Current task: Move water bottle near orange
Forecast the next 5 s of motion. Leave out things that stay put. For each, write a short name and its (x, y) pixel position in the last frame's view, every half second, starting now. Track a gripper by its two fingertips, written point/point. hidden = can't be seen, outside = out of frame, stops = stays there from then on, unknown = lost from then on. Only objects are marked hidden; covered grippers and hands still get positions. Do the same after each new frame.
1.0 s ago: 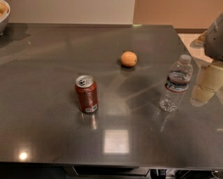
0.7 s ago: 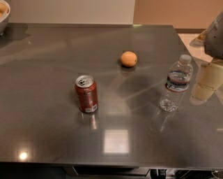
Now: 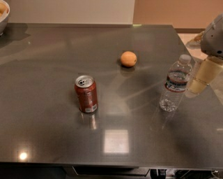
clear plastic water bottle: (176, 85) (176, 85) (174, 84) (172, 81) (165, 74) (158, 66) (154, 59) (152, 56) (151, 54) (149, 53) (148, 52)
robot gripper: (188, 95)/(186, 45) (181, 92)/(181, 51) (176, 86)/(176, 55) (171, 79)/(171, 59) (161, 72)/(163, 56) (154, 62)/(156, 49) (151, 54)/(152, 42) (148, 51)/(150, 39) (147, 49)/(148, 38) (145, 48)/(147, 37) (144, 46)/(146, 35)

